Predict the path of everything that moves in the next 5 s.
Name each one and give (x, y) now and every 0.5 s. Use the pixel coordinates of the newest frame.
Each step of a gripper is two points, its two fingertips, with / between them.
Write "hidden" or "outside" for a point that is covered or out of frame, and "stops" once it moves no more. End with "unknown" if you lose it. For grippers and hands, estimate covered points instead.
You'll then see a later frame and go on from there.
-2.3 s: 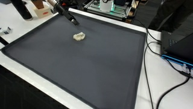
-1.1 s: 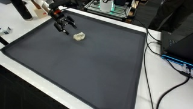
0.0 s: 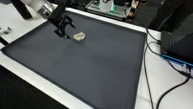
gripper: (74, 29)/(70, 38) (74, 28)/(71, 39) (75, 29)/(74, 41) (75, 29)/(76, 42) (75, 30)/(79, 42) (75, 30)/(82, 42) (74, 28)/(83, 39) (75, 27)/(85, 37) (77, 27)/(87, 35) (78, 27)/(89, 34) (79, 28)/(91, 33)

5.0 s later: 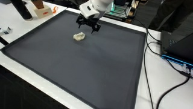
gripper: (79, 28)/(91, 33) (78, 28)/(90, 31) (77, 26)/(90, 26) (74, 22)/(87, 20) (70, 16)/(84, 13) (67, 13)/(83, 9) (70, 19)/(84, 15) (73, 32)/(85, 28) (74, 35)/(86, 31) (74, 36)/(86, 32) (74, 37)/(86, 34)

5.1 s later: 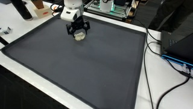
gripper: (74, 38)/(86, 34) (76, 38)/(83, 36) (78, 38)/(80, 37) (78, 37)/(80, 37) (76, 38)/(83, 36) (73, 37)/(85, 34) (72, 34)/(85, 32) (73, 24)/(88, 23) (67, 12)/(83, 11) (62, 10)/(73, 6) (67, 16)/(73, 12)

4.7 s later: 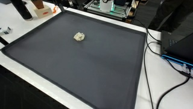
gripper: (64, 12)/(72, 8) (70, 20)/(74, 17) (73, 24)/(76, 23) (73, 25)/(75, 25) (70, 25)/(72, 28) (69, 27)/(72, 31) (68, 29)/(72, 34) (67, 31)/(73, 37) (65, 32)/(73, 39) (66, 33)/(76, 40) (67, 36)/(78, 43)

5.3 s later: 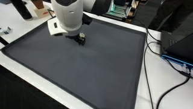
gripper: (67, 37)/(79, 44) (68, 36)/(80, 43) (72, 35)/(83, 43) (74, 33)/(85, 41) (76, 32)/(86, 41) (77, 30)/(86, 40) (77, 30)/(87, 39) (77, 28)/(85, 37) (75, 24)/(82, 34) (70, 17)/(77, 26) (66, 10)/(73, 19)

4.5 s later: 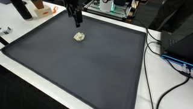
gripper: (70, 17)/(78, 27) (66, 10)/(73, 19) (67, 10)/(74, 19) (75, 15)/(79, 24) (76, 26)/(79, 35) (76, 30)/(80, 39) (77, 31)/(81, 39) (77, 32)/(82, 38) (80, 35)/(81, 37) stops

